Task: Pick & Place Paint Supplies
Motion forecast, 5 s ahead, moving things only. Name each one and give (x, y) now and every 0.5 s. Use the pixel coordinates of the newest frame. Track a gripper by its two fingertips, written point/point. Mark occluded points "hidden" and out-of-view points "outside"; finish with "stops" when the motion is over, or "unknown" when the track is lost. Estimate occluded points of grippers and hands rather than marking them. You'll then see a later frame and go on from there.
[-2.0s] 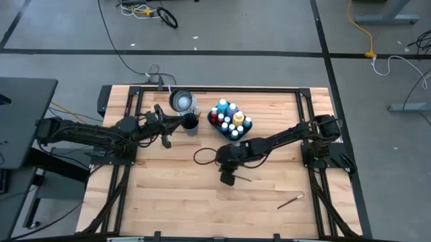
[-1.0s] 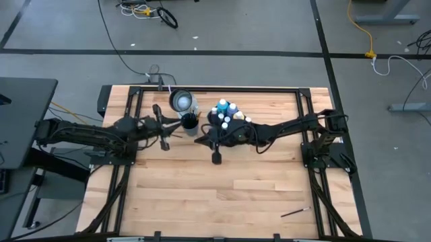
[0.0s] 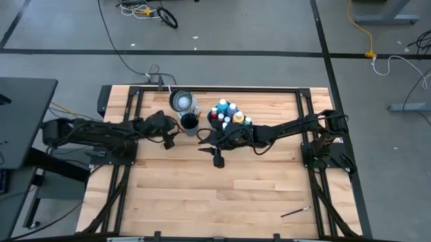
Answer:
thin dark paintbrush: hidden hidden hidden (177, 146) hidden hidden hidden (182, 167) (175, 200) (174, 208) (174, 208)
robot's left gripper: (176, 125)/(179, 133) (183, 128)/(184, 136) (183, 138)/(183, 139) (184, 147)/(185, 148) (189, 156)/(189, 157) (198, 152)/(198, 153) (198, 131)/(198, 131) (193, 108)/(194, 109) (201, 121)/(202, 122) (194, 143)/(195, 148) (190, 164)/(193, 169)
robot's right gripper: (198, 149)/(198, 144) (201, 151)/(201, 145) (204, 152)/(204, 147) (205, 153)/(205, 147) (205, 153)/(205, 147) (205, 153)/(205, 147) (209, 154)/(209, 149) (209, 154)/(209, 149) (208, 154)/(208, 149) (202, 169)/(200, 162) (200, 169)/(196, 159)

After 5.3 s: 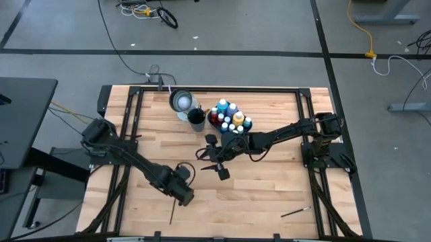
thin dark paintbrush: (174, 208) (174, 208) hidden hidden hidden hidden hidden (207, 99) (207, 97) hidden hidden
robot's left gripper: (179, 186)/(182, 190) (175, 189)/(180, 191) (175, 192)/(179, 194) (183, 186)/(183, 186) (189, 166)/(189, 166) (194, 147)/(194, 147) (188, 108)/(188, 108) (211, 87)/(211, 87) (209, 93)/(209, 93) (196, 100)/(197, 100) (197, 101)/(200, 102)
robot's right gripper: (201, 170)/(198, 160) (206, 172)/(204, 163) (211, 173)/(208, 164) (212, 174)/(209, 165) (217, 178)/(213, 170) (236, 173)/(234, 164) (231, 170)/(230, 161) (232, 170)/(231, 161) (232, 170)/(231, 161) (233, 170)/(231, 161) (233, 174)/(231, 166)

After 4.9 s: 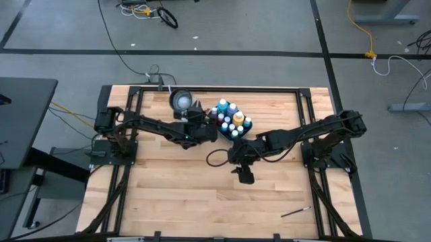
black paintbrush with silver ferrule: (296, 212) (296, 212) (296, 212) (296, 212) (296, 212) (296, 213) (296, 214) hidden (233, 185) (224, 166) (224, 153)
robot's left gripper: (197, 101)/(199, 101) (214, 113)/(216, 115) (205, 114)/(206, 116) (197, 120)/(198, 121) (197, 120)/(198, 121) (197, 119)/(198, 120) (197, 119)/(198, 120) (200, 124)/(201, 126) (207, 129)/(207, 130) (216, 143)/(218, 146) (219, 144)/(222, 147)
robot's right gripper: (231, 172)/(230, 163) (231, 175)/(230, 166) (263, 181)/(262, 173) (299, 205)/(297, 196) (314, 212)/(310, 204) (312, 211)/(310, 207) (310, 210)/(310, 210) (284, 204)/(284, 204) (240, 166)/(240, 166) (226, 148)/(226, 148) (221, 136)/(221, 136)

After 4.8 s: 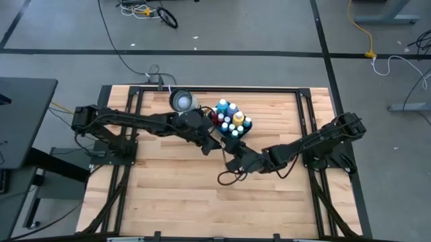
black paintbrush with silver ferrule: (224, 154) (225, 152) (225, 150) (222, 143) (221, 145) hidden hidden hidden hidden hidden hidden
robot's left gripper: (219, 145)/(221, 148) (219, 143)/(222, 146) (222, 137)/(224, 140) (223, 136)/(226, 138) (222, 134)/(225, 138) (221, 135)/(224, 138) (222, 132)/(222, 133) (212, 110)/(212, 111) (204, 104)/(205, 105) (202, 106)/(204, 107) (188, 106)/(189, 107)
robot's right gripper: (222, 138)/(222, 138) (224, 133)/(224, 133) (227, 133)/(227, 133) (225, 129)/(225, 129) (228, 129)/(228, 129) (225, 124)/(225, 124) (224, 125)/(224, 123) (242, 120)/(243, 118) (241, 138)/(241, 136) (237, 138)/(238, 136) (246, 141)/(246, 139)

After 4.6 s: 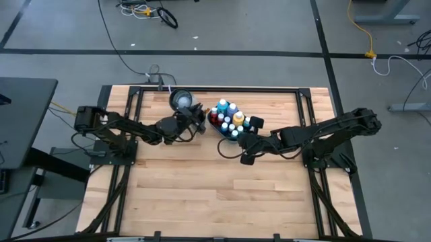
robot's left gripper: (201, 105)/(203, 106) (182, 110)/(182, 111) (171, 140)/(171, 141) (171, 129)/(171, 129) (170, 127)/(170, 128) (165, 131)/(165, 132) (170, 129)/(170, 130) stops
robot's right gripper: (237, 138)/(237, 136) (252, 138)/(252, 136) (266, 146)/(266, 145) (271, 148)/(271, 147) (267, 152)/(267, 152) stops

